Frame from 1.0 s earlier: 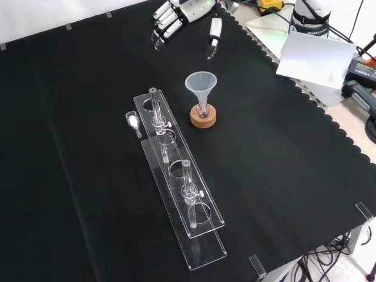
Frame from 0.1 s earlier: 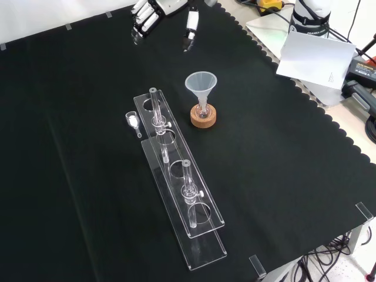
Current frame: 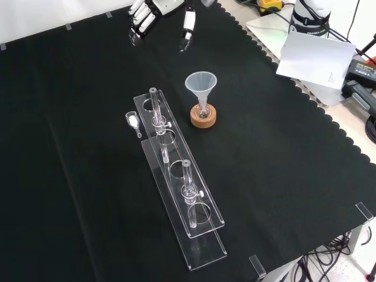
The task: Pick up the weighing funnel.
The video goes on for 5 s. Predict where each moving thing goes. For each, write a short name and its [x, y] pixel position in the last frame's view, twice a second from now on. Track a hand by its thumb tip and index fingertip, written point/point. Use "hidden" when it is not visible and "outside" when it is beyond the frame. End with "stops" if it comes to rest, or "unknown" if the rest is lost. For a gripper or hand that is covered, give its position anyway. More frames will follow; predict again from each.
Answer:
white five-fingered robot hand: [182, 51]/[135, 45] [167, 51]/[125, 48] [153, 77]/[115, 78] [148, 94]/[111, 94] [148, 101]/[111, 102] [149, 107]/[113, 108] [149, 112]/[115, 112] [150, 113]/[117, 115] [150, 116]/[118, 118] [149, 117]/[119, 120] [148, 118]/[121, 121]

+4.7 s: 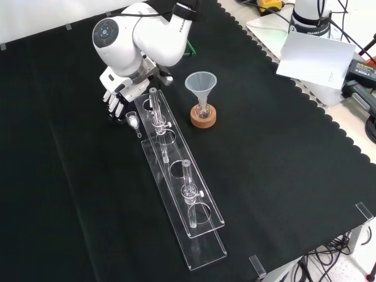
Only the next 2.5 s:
glass weighing funnel with white powder: [133, 123] [134, 123] [135, 123] [135, 123] [138, 122] [133, 109]
white five-fingered robot hand: [149, 118]/[120, 120] [148, 118]/[121, 121] [147, 118]/[122, 122] [146, 118]/[123, 122] [147, 117]/[127, 121] [145, 106]/[123, 108]

